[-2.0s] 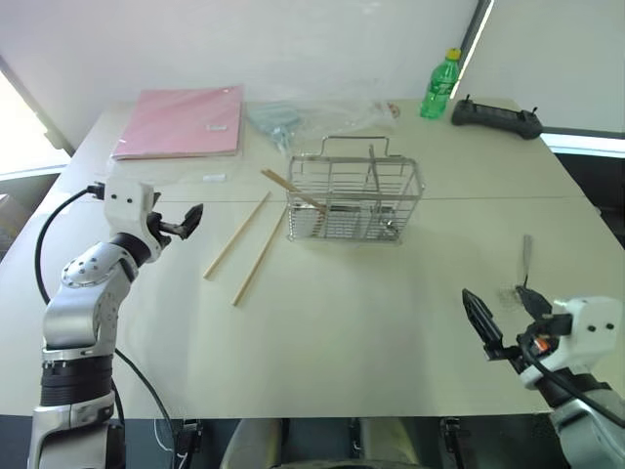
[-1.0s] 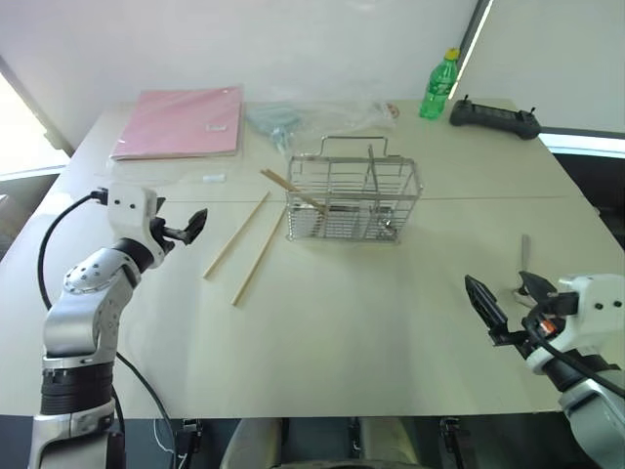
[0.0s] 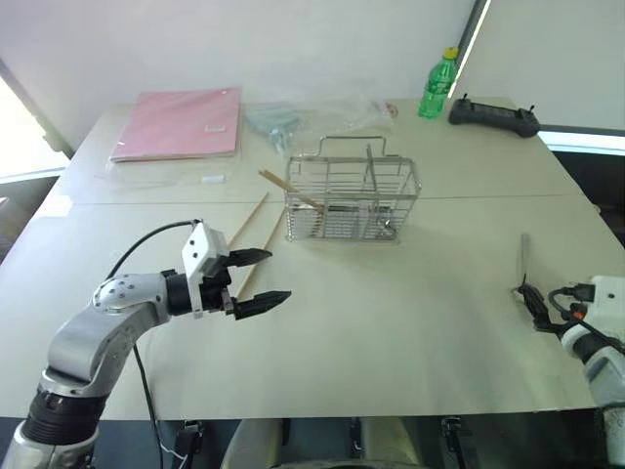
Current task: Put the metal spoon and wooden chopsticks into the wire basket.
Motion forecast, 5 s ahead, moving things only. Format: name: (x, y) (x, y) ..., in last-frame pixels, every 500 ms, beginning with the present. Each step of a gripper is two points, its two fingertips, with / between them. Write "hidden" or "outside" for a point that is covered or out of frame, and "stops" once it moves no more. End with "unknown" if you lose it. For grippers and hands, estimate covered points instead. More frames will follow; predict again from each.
metal spoon: (525, 275) (511, 266) (510, 264) hidden (513, 266) (515, 267) (514, 267) (515, 268) (518, 271) (514, 247) (506, 205)
left gripper: (272, 254)/(291, 293) (277, 254)/(297, 291) (275, 251)/(296, 289) (274, 247)/(296, 285) (274, 245)/(296, 282) (275, 245)/(297, 281) (274, 244)/(297, 279) (271, 242)/(295, 277) (272, 241)/(295, 277) (272, 237)/(295, 274) (272, 234)/(295, 270)
right gripper: (522, 284)/(571, 287) (515, 253)/(559, 254) (515, 235)/(557, 240) (484, 240)/(527, 242) (485, 248)/(526, 247) (478, 253)/(522, 251) (480, 257)/(522, 253) (504, 264)/(514, 257) (511, 269)/(512, 263) (507, 248)/(508, 242) (499, 210)/(501, 204)

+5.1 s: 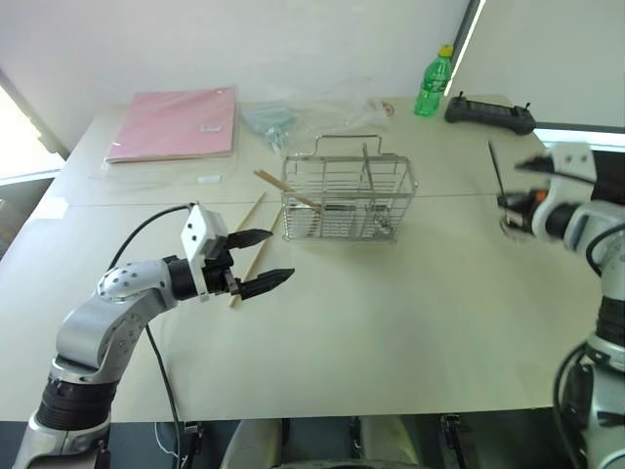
metal spoon: (504, 196) (404, 130) (386, 121) (387, 190) (390, 191) (392, 191) stops
left gripper: (272, 234)/(295, 270) (272, 225)/(295, 262) (270, 222)/(294, 257) (270, 219)/(294, 254) (268, 214)/(292, 249) (233, 195)/(259, 224) (209, 184)/(238, 207) (235, 197)/(260, 217) (237, 191)/(262, 207) (237, 202)/(259, 217) (244, 209)/(250, 212)
right gripper: (498, 202)/(500, 196) (400, 140)/(406, 136) (377, 119)/(391, 114) (367, 124)/(411, 113) (400, 147)/(440, 124) (410, 255)/(434, 217) (395, 297)/(422, 260) (385, 305)/(412, 264) (386, 296)/(415, 259) (386, 287)/(416, 253) (386, 285)/(417, 251)

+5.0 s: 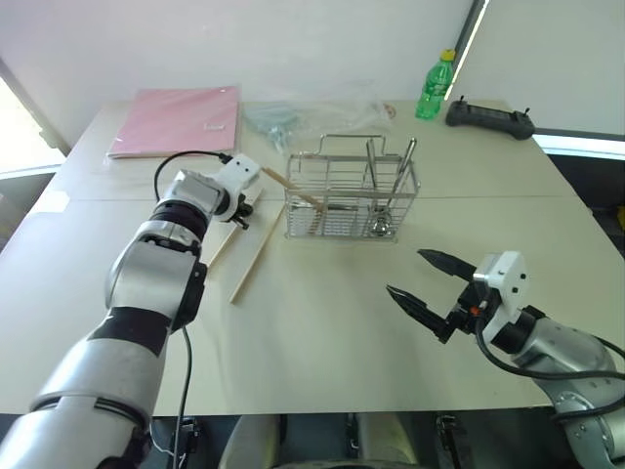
long wooden chopstick: (232, 233) (228, 162) (228, 80) (262, 52) (311, 111) (313, 158) stops
left gripper: (244, 209)/(250, 212) (235, 139)/(240, 141) (222, 52)/(227, 53) (252, 9)/(257, 10) (305, 38)/(325, 42) (267, 29)/(309, 35) (208, 47)/(247, 52) (196, 130)/(229, 142) (238, 179)/(262, 193) (242, 193)/(264, 207) (262, 203)/(283, 219)
right gripper: (386, 285)/(417, 251) (387, 284)/(418, 250) (387, 282)/(419, 248) (388, 279)/(420, 246) (389, 278)/(422, 245) (389, 279)/(422, 244) (385, 275)/(419, 241) (379, 271)/(412, 235) (381, 271)/(414, 234) (383, 275)/(417, 239) (381, 276)/(416, 243)

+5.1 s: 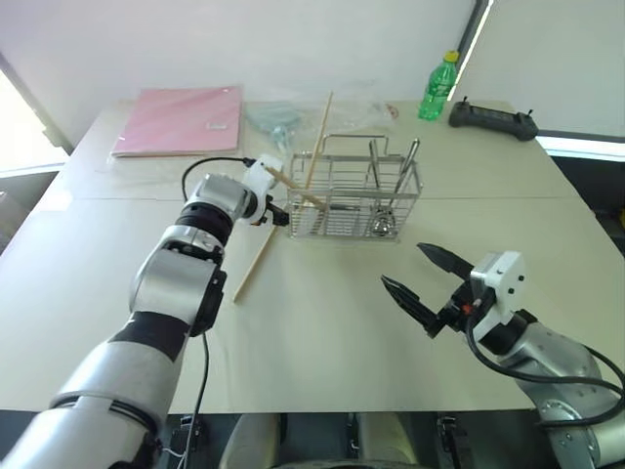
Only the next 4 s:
long wooden chopstick: (260, 255) (258, 254) (248, 250) (233, 202) (221, 96) (245, 29) (268, 78) (291, 126) (307, 156)
left gripper: (267, 205)/(287, 221) (268, 207)/(282, 218) (267, 208)/(273, 212) (263, 207)/(269, 210) outside outside outside outside (248, 199)/(261, 238)
right gripper: (381, 277)/(416, 244) (381, 272)/(419, 241) (382, 268)/(420, 237) (381, 268)/(419, 235) (380, 269)/(417, 235) (382, 270)/(417, 235) (390, 269)/(427, 235) (399, 267)/(437, 235) (406, 267)/(446, 234)

